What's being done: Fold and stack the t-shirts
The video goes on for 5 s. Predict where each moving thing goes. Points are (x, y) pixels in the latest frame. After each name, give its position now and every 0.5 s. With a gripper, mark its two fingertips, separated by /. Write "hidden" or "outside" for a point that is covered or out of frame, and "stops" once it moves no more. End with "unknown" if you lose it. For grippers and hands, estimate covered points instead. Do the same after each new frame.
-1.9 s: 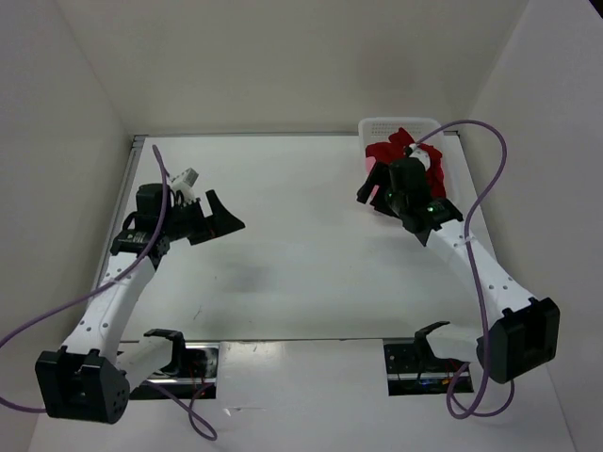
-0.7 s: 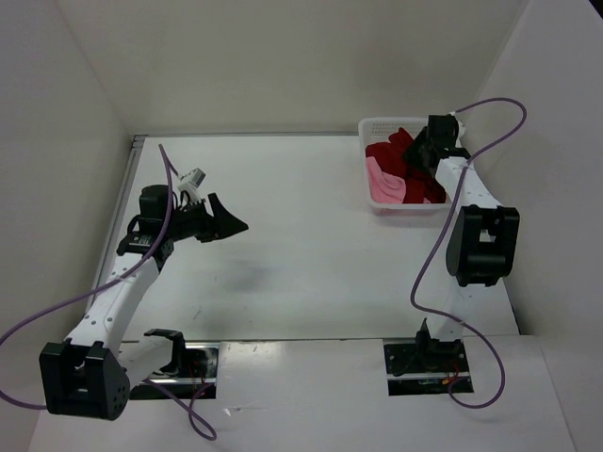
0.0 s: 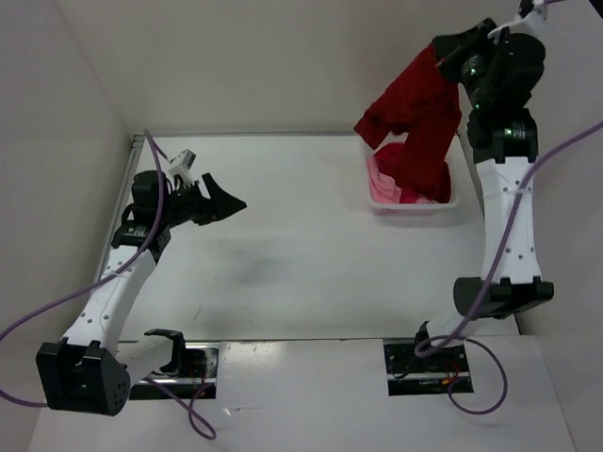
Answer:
dark red t-shirt: (417, 122) (343, 190) (302, 225) (292, 234) (292, 234) (292, 234) (292, 234) (292, 234) (290, 231) (297, 224) (301, 220)
white plastic basket: (408, 166) (408, 166) (408, 166) (408, 166) (427, 158) (435, 155) stops
magenta t-shirt: (409, 169) (411, 168) (411, 168) (411, 168) (428, 162) (435, 159) stops
light pink t-shirt: (391, 185) (391, 185) (391, 185) (391, 185) (417, 180) (428, 178) (430, 178) (430, 178) (430, 178) hidden hidden
left gripper: (206, 174)/(247, 205) (183, 161)/(226, 188) (187, 166)/(225, 194) (241, 203)/(263, 238) (250, 218)/(266, 255) (246, 223)/(260, 253) (246, 220)/(256, 234) (236, 190)/(248, 206) (214, 202)/(243, 233) (242, 222)/(262, 256) (264, 247)/(275, 273)
right gripper: (433, 41)/(438, 62) (402, 13)/(409, 24) (307, 132)/(324, 141) (326, 173)/(344, 182) (371, 175)/(389, 186) (365, 206)/(382, 218) (332, 259)/(350, 269) (325, 287)/(337, 295) (318, 273)/(322, 278) (340, 197)/(345, 202) (351, 151)/(355, 156)

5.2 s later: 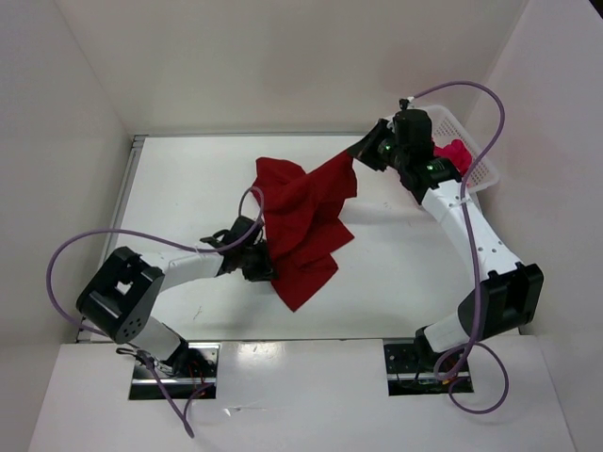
dark red t-shirt: (301, 220) (262, 160) (313, 164) (391, 212) (335, 186) (316, 200) (311, 219) (311, 221) (304, 212) (285, 187) (282, 195)
left gripper: (269, 261)/(275, 276) (189, 117)/(192, 132) (192, 140)/(197, 153) (243, 230)/(249, 243) (217, 194)/(223, 199) (227, 187)/(230, 192) (294, 134)/(303, 166) (299, 140)/(307, 172) (279, 141)/(285, 166) (220, 128)/(223, 140) (194, 147)/(202, 163)
right gripper: (348, 150)/(352, 155) (369, 84)/(373, 91) (374, 83)/(378, 90) (365, 132)/(369, 139) (282, 67)/(285, 74) (340, 168)/(344, 174) (352, 244)/(356, 250) (353, 255)/(357, 260) (356, 233)/(360, 238) (365, 170)/(369, 176) (369, 178)/(374, 184)

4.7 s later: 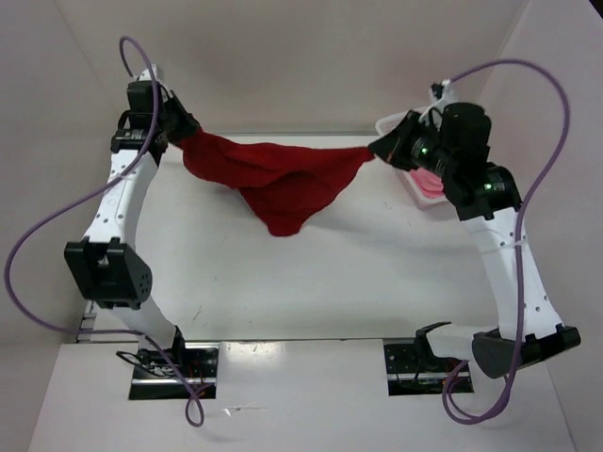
dark red t-shirt: (278, 177) (285, 206) (290, 224) (288, 224) (285, 221) (277, 213) (279, 218) (284, 234) (294, 221) (298, 212) (301, 205)
left gripper: (197, 123)/(199, 130) (192, 162)/(203, 185) (193, 189)/(210, 219) (206, 200)/(218, 218) (208, 201)/(210, 210) (195, 181)/(191, 188) (210, 188)/(205, 193) (207, 222)/(202, 228) (241, 193)/(235, 200) (224, 211)/(224, 224) (208, 225)/(213, 247)
right gripper: (368, 145)/(372, 152) (370, 200)/(374, 206) (370, 233)/(375, 239) (367, 230)/(372, 235) (369, 226)/(373, 231) (374, 214)/(378, 219) (373, 197)/(377, 202) (379, 218)/(382, 224) (379, 222)/(382, 228) (380, 216)/(383, 221) (380, 211)/(384, 216)

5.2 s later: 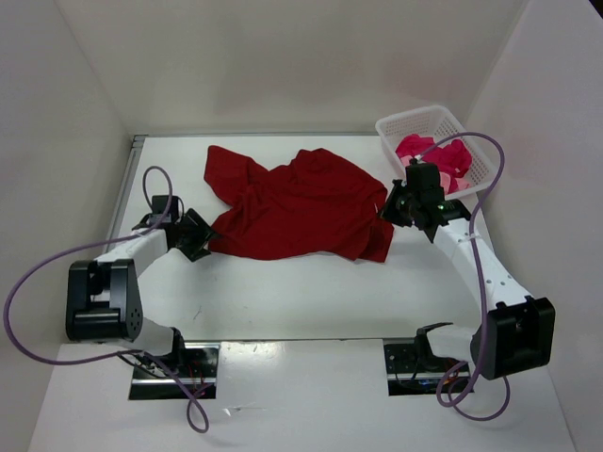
dark red t-shirt: (301, 205) (301, 205) (303, 198) (272, 212) (256, 224) (256, 224) (272, 208) (270, 202) (270, 203) (270, 203) (278, 187)
left gripper: (206, 224)/(211, 252) (214, 242)/(218, 258) (202, 181)/(200, 188) (195, 218)/(199, 227) (203, 252)/(190, 276) (206, 245)/(204, 258) (221, 197)/(221, 207) (184, 202)/(182, 210) (186, 227)/(183, 243) (187, 221)/(185, 229) (152, 157)/(152, 165)
right gripper: (380, 213)/(383, 218) (380, 213)/(383, 218) (379, 212)/(383, 218) (379, 218)/(383, 224) (379, 223)/(383, 229) (377, 224)/(380, 230) (373, 207)/(377, 212) (368, 196)/(372, 202) (369, 207)/(373, 212) (369, 208)/(373, 214) (414, 146)/(417, 154)

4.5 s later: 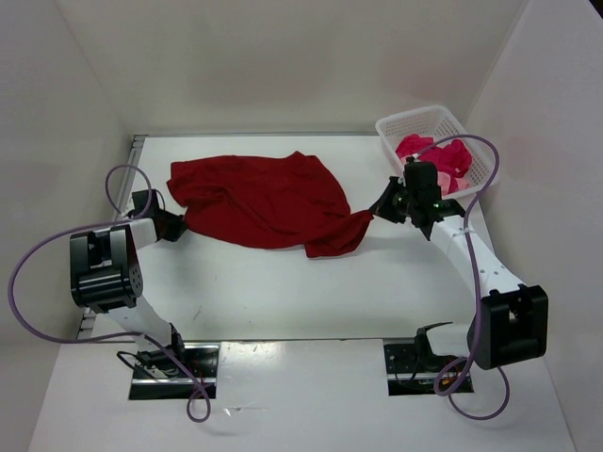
dark red t-shirt: (270, 203) (279, 186) (287, 168) (295, 135) (304, 101) (282, 154) (290, 194) (287, 213) (285, 212) (285, 201) (285, 200)
left gripper: (187, 221)/(185, 229) (150, 153)/(150, 161) (114, 86)/(115, 94) (122, 78)/(121, 86) (132, 74)/(130, 81) (165, 158)/(163, 164) (174, 222)/(173, 228) (166, 229)/(165, 238) (175, 224)/(176, 234) (177, 213)/(178, 222) (178, 222)/(178, 232)
right gripper: (369, 208)/(373, 214) (417, 142)/(420, 151) (464, 76)/(466, 87) (437, 47)/(439, 57) (406, 18)/(407, 29) (367, 149)/(371, 157) (373, 244)/(377, 249) (384, 266)/(388, 271) (373, 224)/(378, 230) (368, 179)/(372, 185) (373, 196)/(379, 203)

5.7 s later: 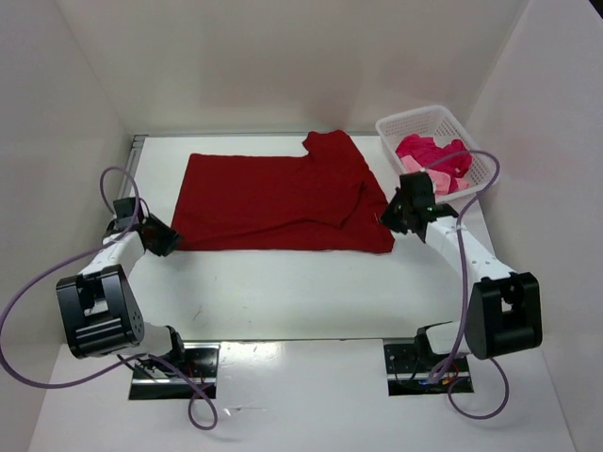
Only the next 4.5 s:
dark red t-shirt: (285, 199) (285, 199) (284, 202) (283, 211) (281, 221) stops
left gripper: (178, 234)/(177, 246) (180, 237)/(181, 246) (183, 235)/(187, 242) (195, 228)/(199, 234) (206, 221)/(210, 227) (212, 224)/(216, 230) (217, 228)/(221, 234) (221, 230)/(225, 236) (220, 223)/(224, 229) (229, 224)/(233, 230)
right gripper: (380, 219)/(389, 229) (381, 234)/(390, 243) (379, 244)/(385, 251) (365, 245)/(372, 251) (352, 247)/(358, 252) (342, 237)/(348, 242) (333, 224)/(338, 229) (321, 211)/(328, 217) (307, 203)/(319, 210) (317, 213)/(324, 218)

